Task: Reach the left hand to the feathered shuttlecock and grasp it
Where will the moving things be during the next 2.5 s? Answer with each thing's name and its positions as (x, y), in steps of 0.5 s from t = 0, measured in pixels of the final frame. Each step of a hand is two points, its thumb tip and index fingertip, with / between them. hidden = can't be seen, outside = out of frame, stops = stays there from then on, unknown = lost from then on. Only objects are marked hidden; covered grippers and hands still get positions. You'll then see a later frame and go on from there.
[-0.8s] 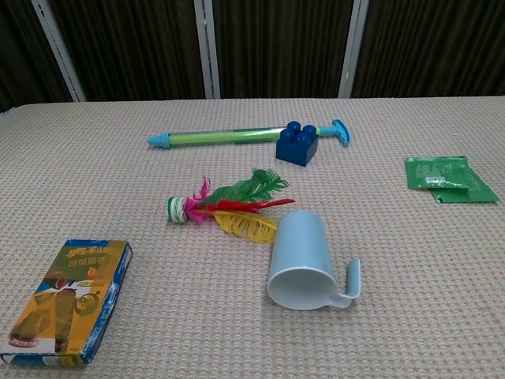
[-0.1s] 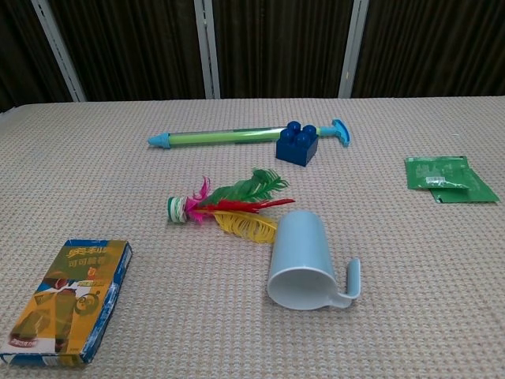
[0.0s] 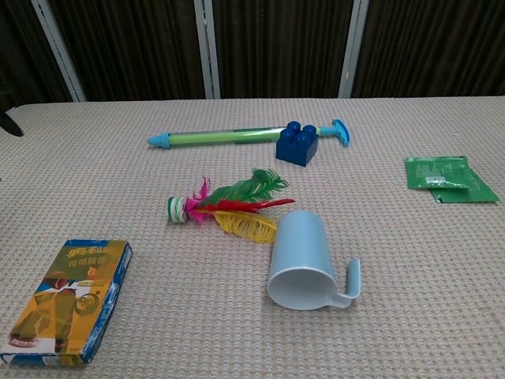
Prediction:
feathered shuttlecock: (233, 206) (233, 206) (233, 206) (234, 206) (203, 189) (158, 178)
left robot hand: (0, 180)/(22, 135) (170, 201)/(189, 169) (249, 219)/(265, 189) (275, 209)/(280, 198) (235, 180)/(236, 177) (143, 154)/(156, 126)

